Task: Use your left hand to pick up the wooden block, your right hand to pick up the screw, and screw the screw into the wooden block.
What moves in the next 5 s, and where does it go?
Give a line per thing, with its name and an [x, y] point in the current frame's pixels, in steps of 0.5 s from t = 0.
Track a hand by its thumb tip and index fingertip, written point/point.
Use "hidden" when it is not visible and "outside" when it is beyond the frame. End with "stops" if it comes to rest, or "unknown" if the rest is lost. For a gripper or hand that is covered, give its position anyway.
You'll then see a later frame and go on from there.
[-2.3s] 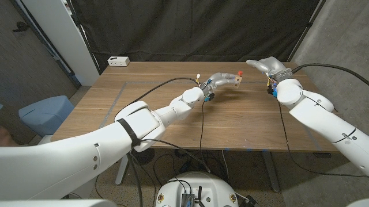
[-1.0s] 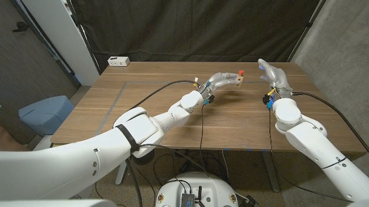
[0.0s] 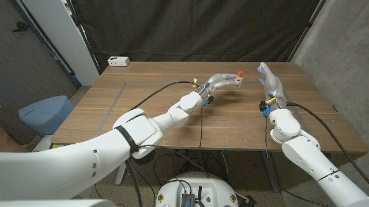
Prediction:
right robot hand: [262, 63]/[259, 70] [261, 65]/[257, 70] [259, 67]/[255, 72] [257, 68]/[253, 73] [255, 69]/[250, 74] [254, 69]/[249, 74] stops

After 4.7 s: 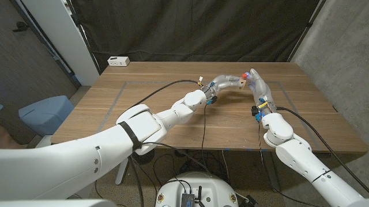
right robot hand: [252, 70]/[246, 74] [253, 71]/[247, 75] [254, 72]/[248, 76] [254, 72]/[248, 76] [255, 73]/[248, 77] [255, 74]/[248, 78] [256, 75]/[248, 79] [257, 75]/[248, 80] [258, 75]/[251, 79] [259, 74]/[253, 78] [259, 72]/[253, 76]

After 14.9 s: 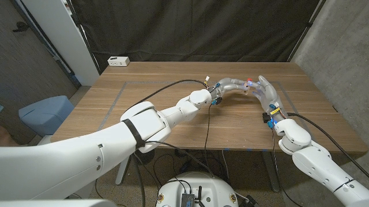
right robot hand: [260, 76]/[248, 83] [262, 76]/[251, 83] [264, 76]/[253, 82] [266, 76]/[256, 82] [263, 75]/[254, 80] [262, 75]/[253, 79] [261, 74]/[253, 78] [262, 75]/[253, 79] [264, 75]/[254, 79] stops

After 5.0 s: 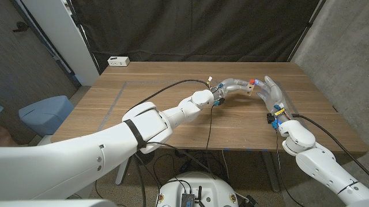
robot's right hand: [258, 78] [258, 79] [258, 80] [259, 80] [262, 80] [265, 79] [266, 78] [266, 76] [263, 76] stops

